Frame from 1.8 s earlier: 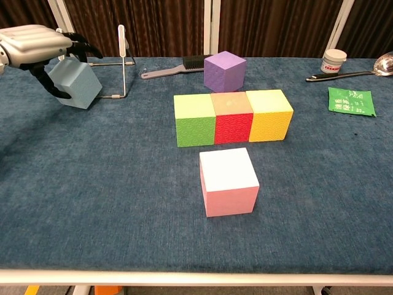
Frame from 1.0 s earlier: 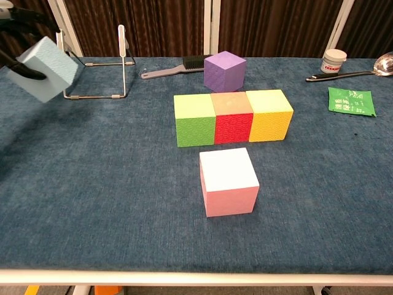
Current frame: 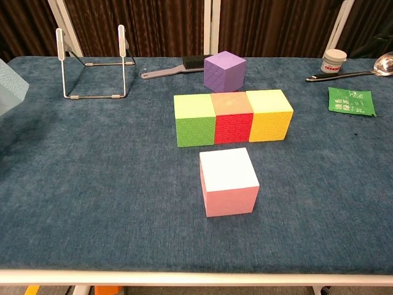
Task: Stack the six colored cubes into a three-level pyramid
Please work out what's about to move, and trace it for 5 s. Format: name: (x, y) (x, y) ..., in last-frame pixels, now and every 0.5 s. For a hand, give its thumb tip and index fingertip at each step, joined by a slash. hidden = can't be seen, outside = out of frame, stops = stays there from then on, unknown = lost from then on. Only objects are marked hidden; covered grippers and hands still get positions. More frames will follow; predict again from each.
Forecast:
light blue cube: (7, 88) (3, 88) (2, 91) (1, 90) (1, 88) (1, 87) (2, 80) (2, 79) (1, 86) (1, 87) hidden
purple cube: (225, 73) (225, 73) (225, 73) (225, 72) (228, 71) (229, 43) (260, 21) (299, 13) (301, 36) (298, 52) (275, 65)
right robot hand: (350, 57)/(356, 7) (288, 64)/(263, 17) (246, 74)/(219, 33) (232, 79)/(211, 44) (228, 81)/(219, 54) (230, 53)/(222, 23) (263, 29)/(251, 6) (301, 18)/(290, 0) (298, 46)/(294, 4) (290, 61)/(289, 21) (265, 75)/(266, 37)

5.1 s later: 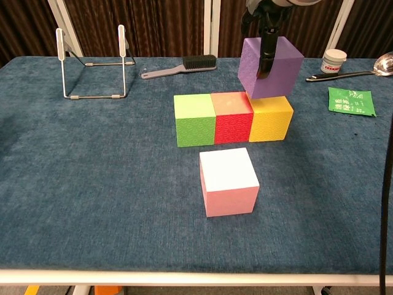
light blue cube: hidden hidden hidden hidden hidden hidden (17, 68) (83, 65) (142, 66) (163, 74) (177, 83)
purple cube: (270, 67) (261, 78) (257, 80) (257, 81) (251, 83) stops
left robot hand: outside outside outside outside outside outside (14, 76)/(12, 37) (88, 69)/(84, 35) (152, 71)/(143, 37) (174, 79)/(164, 46) (188, 90)/(178, 57)
right robot hand: (260, 77)/(261, 41) (252, 88)/(254, 51) (246, 91)/(250, 54) (246, 92)/(250, 54) (243, 90)/(247, 54) (260, 54)/(261, 16) outside outside outside outside outside

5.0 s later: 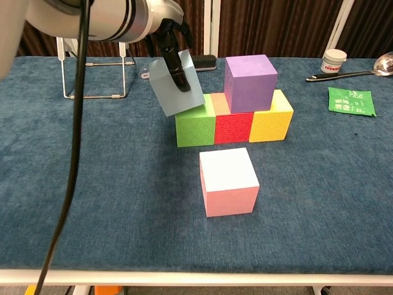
light blue cube: (177, 83) (182, 87) (179, 88) (179, 90) (179, 90) (179, 90) (179, 90) (179, 90) (179, 90) (179, 85) (187, 76)
left robot hand: (188, 90)/(178, 57) (193, 95)/(183, 61) (189, 94)/(182, 61) (172, 87)/(168, 56) (95, 69)/(99, 36) (20, 68)/(26, 30) outside outside outside outside outside
right robot hand: outside outside outside outside outside outside (230, 53)/(211, 10) (193, 80)/(179, 38) (180, 89)/(175, 59) (181, 83)/(182, 58) (189, 71)/(185, 47)

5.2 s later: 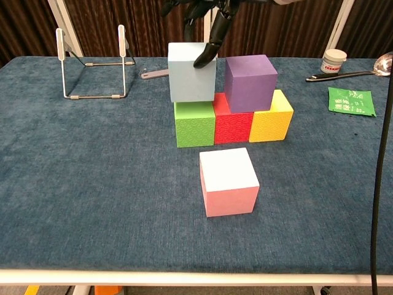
light blue cube: (192, 72) (200, 74) (203, 81) (204, 83) (206, 87) stops
right robot hand: (195, 66)/(188, 43) (203, 70)/(193, 46) (206, 77)/(196, 53) (208, 80)/(197, 56) (210, 84)/(198, 59) (212, 84)/(200, 60) (212, 83)/(195, 58) (214, 83)/(194, 58) (213, 73)/(192, 46) (227, 42)/(205, 20) (286, 47)/(261, 9)

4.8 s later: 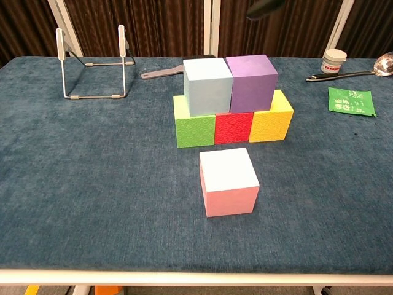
pink cube: (228, 182) (228, 182) (228, 182) (228, 182) (228, 182) (229, 166) (236, 103) (238, 36) (232, 26) (236, 24) (232, 33)
right robot hand: (248, 16)/(224, 0) (293, 94)/(267, 51) (293, 146)/(264, 95) (273, 173)/(244, 119) (246, 193)/(222, 141) (238, 181)/(223, 134) (246, 115)/(229, 66) (247, 40)/(230, 2) (240, 25)/(222, 0) (244, 24)/(226, 0) (242, 31)/(223, 4)

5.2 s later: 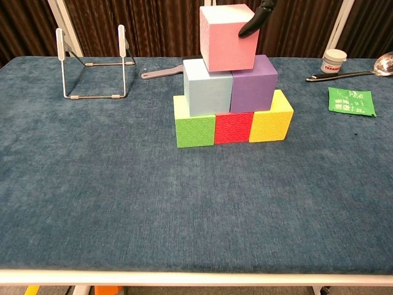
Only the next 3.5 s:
pink cube: (229, 37) (227, 41) (228, 43) stops
right robot hand: (239, 36)/(220, 6) (238, 40)/(219, 11) (238, 42)/(220, 13) (237, 43)/(219, 14) (237, 43)/(219, 12) (243, 36)/(221, 4) (317, 17)/(295, 0) outside

